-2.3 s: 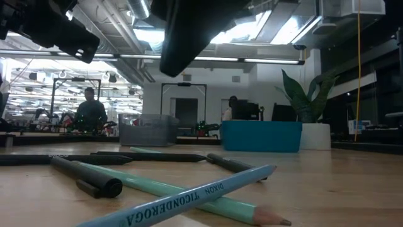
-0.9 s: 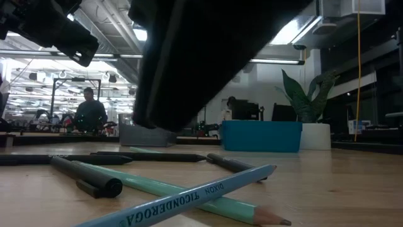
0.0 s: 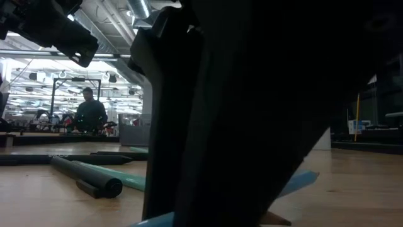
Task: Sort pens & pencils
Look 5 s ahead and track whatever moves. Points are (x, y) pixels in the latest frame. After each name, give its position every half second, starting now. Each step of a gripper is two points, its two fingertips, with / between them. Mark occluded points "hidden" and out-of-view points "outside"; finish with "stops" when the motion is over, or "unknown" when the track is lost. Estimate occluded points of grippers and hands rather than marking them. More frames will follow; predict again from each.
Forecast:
blue pencil: (201, 213) (184, 209) (180, 208) (176, 207) (161, 155) (152, 115) (173, 126) (181, 94) (193, 57) (206, 57) (218, 67)
robot's left gripper: (95, 41)/(89, 37) (95, 41)/(89, 37) (95, 41)/(89, 37) (94, 42)/(89, 37) (93, 45)/(88, 40) (92, 48)/(87, 44) stops
robot's right gripper: outside outside outside outside/(162, 223) (154, 151)/(152, 152) (167, 122)/(166, 123) (185, 130)/(184, 131) (185, 94)/(185, 94) (194, 58)/(194, 58) (210, 63)/(210, 63) (222, 69)/(222, 69)

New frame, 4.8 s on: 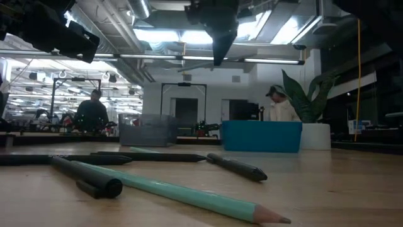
blue pencil: (213, 63) (224, 72) (237, 84) (245, 101) (251, 112) hidden hidden hidden hidden hidden hidden
robot's left gripper: (92, 47)/(87, 45) (91, 49)/(86, 47) (90, 52)/(84, 50) (90, 53)/(84, 50) (90, 52)/(84, 50) (93, 45)/(87, 43) (95, 41)/(89, 38) (95, 41)/(89, 39) (99, 37)/(93, 35) (111, 37)/(107, 35) (113, 31)/(109, 29)
robot's right gripper: (217, 66)/(218, 66) (225, 73)/(226, 73) (236, 87)/(236, 87) (246, 102)/(246, 102) (250, 113)/(251, 113) (254, 121)/(255, 121) (250, 123)/(251, 123) (248, 123)/(250, 123) (243, 121)/(246, 122) (229, 110)/(231, 111) (215, 49)/(217, 51)

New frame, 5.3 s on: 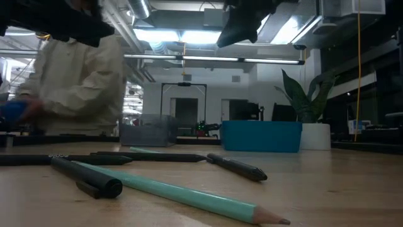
robot's left gripper: (113, 31)/(109, 29) (107, 33)/(102, 30) (116, 64)/(113, 64) (133, 97)/(129, 98) (128, 118)/(124, 119) (130, 118)/(125, 118) (138, 136)/(133, 137) (140, 141)/(135, 143) (140, 145)/(135, 146) (138, 155)/(133, 157) (136, 156)/(135, 157)
robot's right gripper: (218, 44)/(219, 46) (226, 54)/(227, 56) (229, 53)/(230, 54) (238, 61)/(239, 61) (254, 44)/(255, 45) (282, 35)/(280, 38) (282, 33)/(280, 36) (284, 40)/(282, 42) stops

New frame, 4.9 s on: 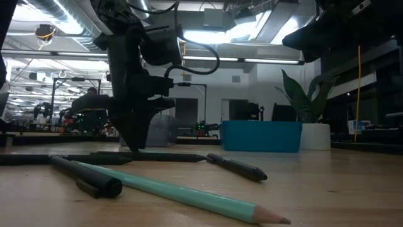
mint green pencil: (148, 151) (149, 151) (154, 152) (159, 135) (164, 119) (171, 87) (181, 45) (191, 26) (199, 14) (205, 5) (216, 13)
robot's left gripper: (138, 156)/(134, 157) (135, 156)/(135, 157) (144, 150)/(144, 150) (141, 146)/(140, 146) (148, 127)/(148, 127) (157, 90)/(157, 90) (168, 46)/(168, 46) (183, 35)/(183, 35) (194, 17)/(194, 17) (201, 7)/(201, 7) (213, 14)/(213, 13)
robot's right gripper: (284, 40)/(282, 42) (284, 40)/(282, 42) (284, 40)/(282, 42) (284, 40)/(282, 42) (284, 40)/(282, 42) (285, 41)/(283, 43) (285, 41)/(283, 44) (282, 27)/(280, 30) (265, 18)/(264, 20) (256, 15)/(255, 18) (235, 6)/(235, 9)

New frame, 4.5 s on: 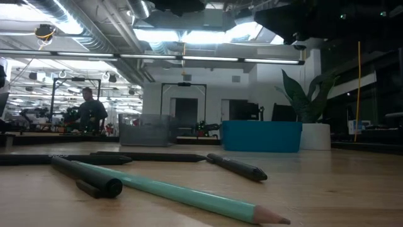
mint green pencil: (205, 5) (216, 13) (217, 9) (217, 8) (217, 8) (217, 11) (217, 14) (217, 17) (227, 16) (252, 21) (260, 43)
robot's left gripper: (201, 7)/(201, 7) (213, 14)/(213, 13) (214, 9)/(213, 9) (214, 9)/(214, 9) (213, 11)/(213, 11) (213, 13)/(212, 13) (212, 15)/(212, 15) (207, 4)/(206, 4) (182, 15)/(182, 15) (169, 23)/(169, 23) (164, 39)/(164, 39)
robot's right gripper: (256, 15)/(255, 18) (235, 6)/(235, 9) outside outside outside outside outside (217, 1)/(217, 1) outside (248, 10)/(248, 11) (253, 41)/(253, 41)

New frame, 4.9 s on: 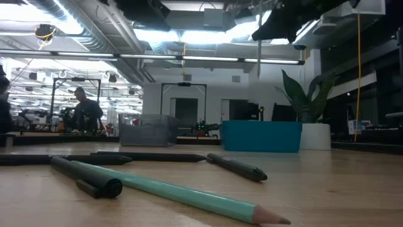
mint green pencil: (260, 37) (261, 66) (261, 96) (263, 114) hidden hidden hidden hidden hidden hidden hidden
robot's left gripper: (166, 30)/(166, 30) (163, 62)/(163, 62) (163, 62)/(163, 62) (163, 62)/(163, 62) (163, 62)/(163, 62) (161, 63)/(161, 63) (161, 66)/(161, 65) (160, 63)/(160, 63) (148, 50)/(147, 50) (153, 63)/(144, 63) (160, 58)/(152, 58)
robot's right gripper: (252, 37)/(253, 38) (250, 64)/(251, 65) (251, 99)/(252, 99) (258, 117)/(258, 118) (253, 124)/(254, 125) (248, 123)/(250, 123) (234, 104)/(235, 105) (223, 89)/(225, 91) (219, 74)/(220, 76) (224, 67)/(225, 69) (244, 20)/(244, 23)

